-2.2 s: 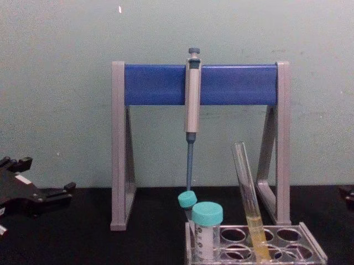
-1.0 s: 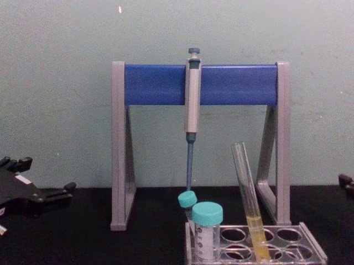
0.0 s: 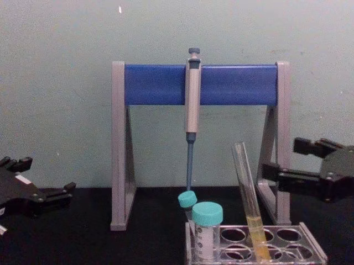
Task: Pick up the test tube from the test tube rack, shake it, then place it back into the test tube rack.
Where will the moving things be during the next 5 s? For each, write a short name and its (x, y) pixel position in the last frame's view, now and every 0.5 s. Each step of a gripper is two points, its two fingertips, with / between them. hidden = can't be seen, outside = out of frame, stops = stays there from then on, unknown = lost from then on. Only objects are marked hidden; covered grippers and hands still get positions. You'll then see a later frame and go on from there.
glass test tube with yellow liquid: (251, 204) (251, 204) (251, 204) (251, 204) (251, 204) (251, 204) (251, 204) (261, 171) (274, 132) (284, 112) (285, 116)
robot's right gripper: (265, 169)/(296, 144) (234, 183)/(264, 160) (229, 191)/(258, 168) (229, 190)/(257, 168) (231, 188)/(254, 169) (238, 182)/(249, 173) (241, 180)/(248, 175) (248, 163)/(255, 158) (280, 86)/(287, 84) (285, 80)/(292, 78) (284, 80)/(291, 77)

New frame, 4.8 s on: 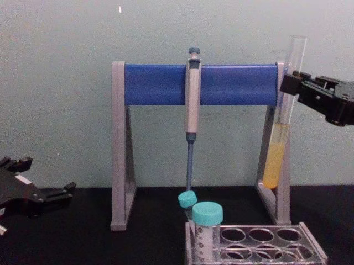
glass test tube with yellow liquid: (284, 113) (285, 121) (318, 138) (322, 119) (289, 104) (288, 129) (333, 139) (307, 121) (280, 104) (306, 132) (315, 118)
robot's right gripper: (285, 81)/(292, 79) (281, 83)/(286, 80) (318, 106)/(321, 102) (323, 91)/(330, 86) (288, 75)/(296, 72) (290, 91)/(293, 89) (330, 109)/(334, 104) (315, 85)/(323, 80) (282, 70)/(289, 69) (305, 96)/(309, 94) (312, 89)/(319, 84)

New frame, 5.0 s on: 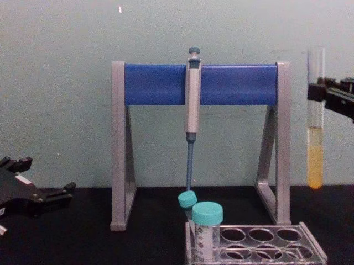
glass test tube with yellow liquid: (315, 118) (288, 105) (280, 107) (303, 118) (307, 122) (305, 120) (286, 132) (272, 159) (265, 180) (262, 193) (260, 200)
robot's right gripper: (312, 89)/(319, 84) (284, 74)/(291, 71) (283, 74)/(288, 72) (314, 95)/(319, 91) (307, 91)/(313, 87) (305, 89)/(311, 85) (286, 102)/(291, 98) (269, 130)/(274, 126) (261, 150)/(266, 145) (258, 163)/(263, 159) (255, 173)/(261, 168)

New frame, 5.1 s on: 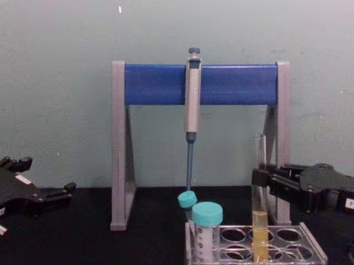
robot's right gripper: (255, 174)/(260, 169) (254, 180)/(259, 175) (252, 182)/(257, 177) (252, 182)/(257, 177) (247, 184)/(259, 173) (242, 190)/(264, 169) (242, 188)/(265, 165) (299, 109)/(337, 101) (333, 174)/outside (333, 199)/outside (334, 197)/outside

